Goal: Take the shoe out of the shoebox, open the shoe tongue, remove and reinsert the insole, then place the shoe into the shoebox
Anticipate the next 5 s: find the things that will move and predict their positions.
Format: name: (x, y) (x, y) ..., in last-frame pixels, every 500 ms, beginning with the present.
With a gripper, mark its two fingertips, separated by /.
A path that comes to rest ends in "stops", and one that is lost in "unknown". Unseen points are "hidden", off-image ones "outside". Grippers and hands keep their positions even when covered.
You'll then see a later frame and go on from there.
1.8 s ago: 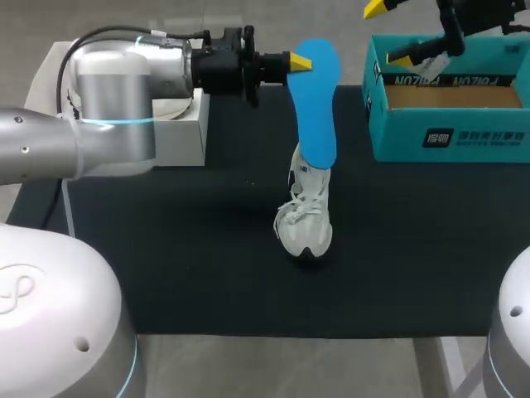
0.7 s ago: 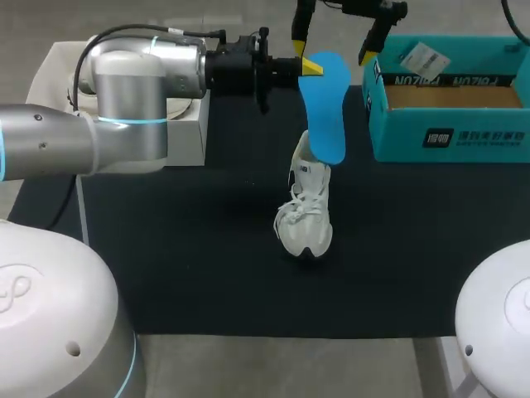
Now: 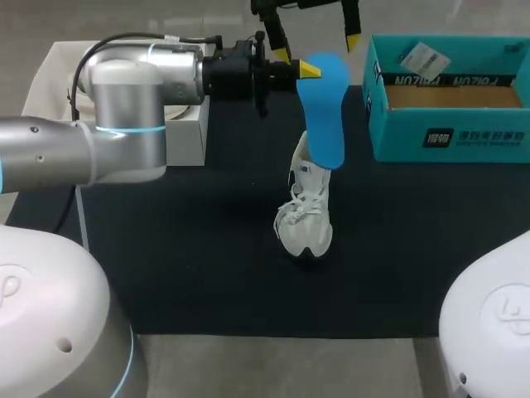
blue and black insole: (324, 108) (323, 108) (322, 109) (318, 106) (313, 102) (308, 98) (307, 101) (307, 106) (308, 110) (308, 104) (309, 87)
left gripper: (320, 73)/(319, 78) (318, 72)/(316, 77) (318, 74)/(316, 78) (314, 70)/(312, 75) (309, 66)/(307, 71) (304, 62)/(302, 67) (303, 66)/(302, 70) (304, 71)/(302, 75) (304, 74)/(303, 78) (304, 69)/(302, 73) (302, 55)/(301, 59)
right gripper: (289, 63)/(349, 51) (286, 61)/(349, 55) (287, 61)/(349, 56) (306, 62)/(363, 68) (329, 64)/(379, 82) (352, 65)/(395, 97) (363, 61)/(387, 98) (371, 56)/(373, 96) (373, 54)/(364, 97) (367, 57)/(363, 99) (365, 57)/(363, 99)

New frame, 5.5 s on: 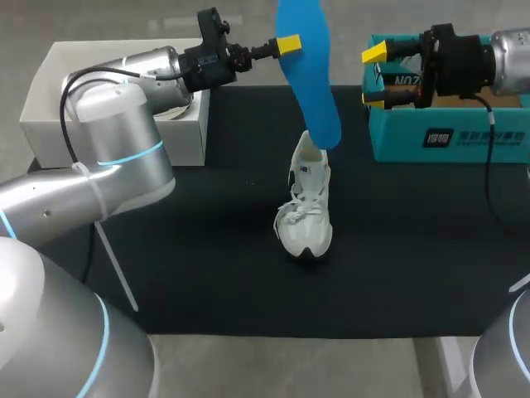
blue and black insole: (309, 70) (301, 62) (306, 56) (307, 49) (308, 43) (310, 36) (318, 47) (326, 58) (332, 58) (334, 57) (337, 58)
left gripper: (300, 41)/(299, 45) (296, 50)/(295, 53) (301, 49)/(301, 51) (302, 50)/(303, 51) (303, 51)/(304, 50) (303, 52)/(305, 49) (311, 60)/(313, 56) (320, 67)/(321, 64) (327, 69)/(328, 66) (317, 85)/(325, 63) (286, 96)/(297, 55)
right gripper: (362, 57)/(363, 99) (362, 56)/(363, 99) (362, 56)/(363, 99) (362, 56)/(363, 99) (362, 56)/(363, 99) (362, 56)/(363, 99) (354, 55)/(356, 87) (347, 53)/(349, 75) (340, 60)/(342, 68) (340, 62)/(342, 66) (343, 64)/(345, 68)

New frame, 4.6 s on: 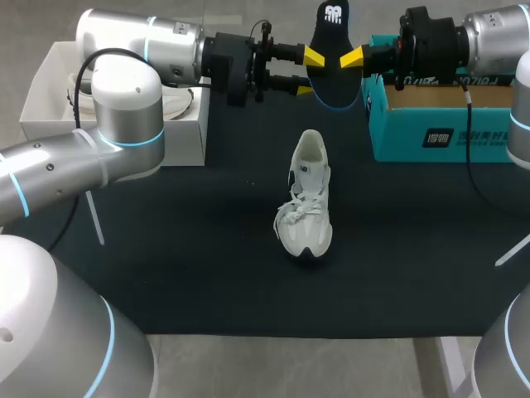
blue and black insole: (335, 56) (338, 58) (335, 56) (332, 51) (326, 44) (320, 37) (319, 37) (318, 36) (317, 47) (316, 57) (314, 75)
left gripper: (315, 90)/(324, 62) (278, 98)/(291, 53) (248, 105)/(266, 64) (211, 117)/(234, 80) (189, 123)/(214, 84) (176, 127)/(202, 87) stops
right gripper: (340, 62)/(342, 66) (344, 64)/(345, 68) (342, 61)/(343, 65) (338, 57)/(340, 61) (332, 49)/(334, 53) (326, 42)/(328, 46) (326, 42)/(328, 46) (324, 45)/(325, 48) (322, 58)/(324, 61) (320, 72)/(322, 74) (318, 95)/(320, 96)

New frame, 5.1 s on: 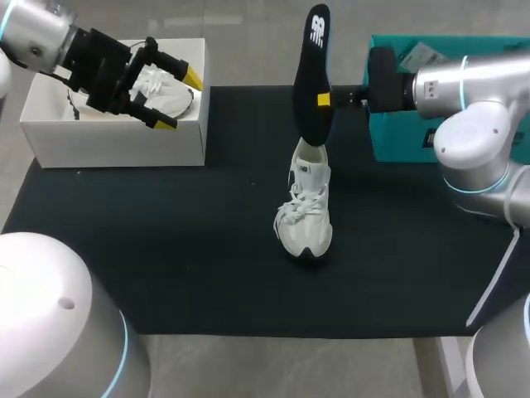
blue and black insole: (314, 79) (312, 93) (310, 90) (312, 102) (313, 113) (313, 124) (314, 135) (314, 143) (314, 147) stops
right gripper: (318, 99)/(320, 100) (317, 114)/(319, 115) (315, 111)/(316, 113) (316, 119)/(318, 120) (317, 128)/(319, 129) (317, 139)/(319, 140) (317, 151)/(319, 152) (318, 160)/(319, 160) (318, 163)/(320, 163) (320, 154)/(322, 151) (324, 152)/(326, 146)

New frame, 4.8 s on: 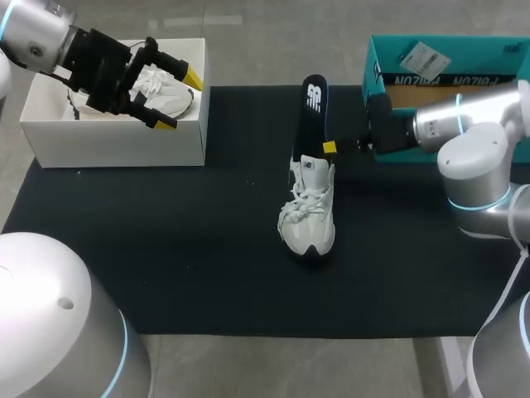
blue and black insole: (311, 145) (315, 150) (317, 152) (316, 152) (314, 158) (313, 165) (311, 168) (311, 169) (309, 176) (309, 181) (309, 185)
right gripper: (324, 148)/(326, 142) (324, 158)/(326, 151) (323, 158)/(325, 151) (322, 147)/(324, 145) (321, 154)/(322, 152) (320, 163)/(322, 160) (318, 159)/(320, 153) (320, 151)/(321, 148) (317, 156)/(318, 154) stops

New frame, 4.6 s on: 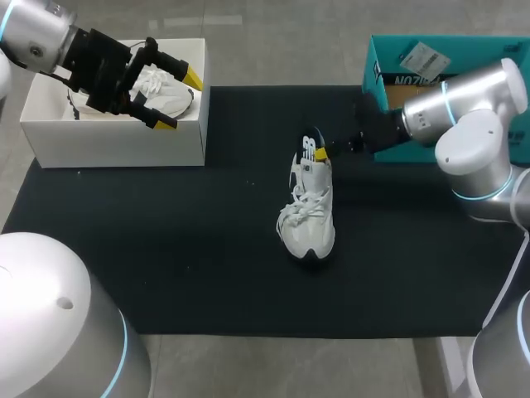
blue and black insole: (309, 182) (309, 186) (309, 190) (309, 194) (309, 196) stops
right gripper: (315, 155)/(316, 154) (314, 155)/(315, 155) (313, 156)/(314, 155) (312, 155)/(314, 154) (311, 156)/(313, 155) (310, 157)/(312, 156) (310, 153)/(311, 153) (319, 146)/(321, 148) (321, 137)/(322, 139) (314, 138)/(315, 138) (309, 146)/(311, 146)

